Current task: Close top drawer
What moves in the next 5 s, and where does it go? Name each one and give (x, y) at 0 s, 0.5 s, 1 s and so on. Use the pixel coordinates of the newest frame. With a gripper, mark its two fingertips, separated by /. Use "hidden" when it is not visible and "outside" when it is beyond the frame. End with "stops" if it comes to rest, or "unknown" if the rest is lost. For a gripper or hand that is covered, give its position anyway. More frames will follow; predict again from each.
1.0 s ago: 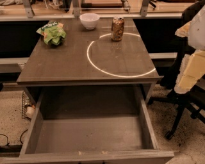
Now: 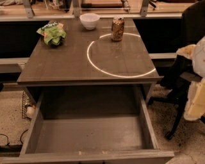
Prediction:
gray top drawer: (91, 125) (91, 125) (91, 125) (91, 125) (91, 125) (91, 125) (91, 125) (91, 124) (91, 121) (91, 118) (90, 114)
robot gripper with yellow fingers: (177, 52)/(187, 118) (171, 85)/(180, 129) (165, 124)/(167, 136) (162, 144)/(164, 151) (161, 154)/(163, 159) (153, 159)/(156, 162) outside outside (130, 159)/(134, 160) (125, 154)/(129, 155) (122, 147)/(126, 149)

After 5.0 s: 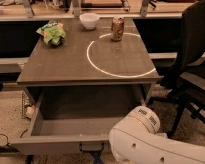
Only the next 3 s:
gray top drawer: (90, 114) (90, 109) (90, 105) (90, 100) (90, 98) (90, 94) (90, 92)
robot gripper with yellow fingers: (122, 147)/(126, 149) (120, 139)/(124, 140) (119, 133)/(123, 135) (116, 125)/(120, 127) (112, 119)/(116, 119) (111, 113)/(114, 114) (109, 109)/(112, 110)

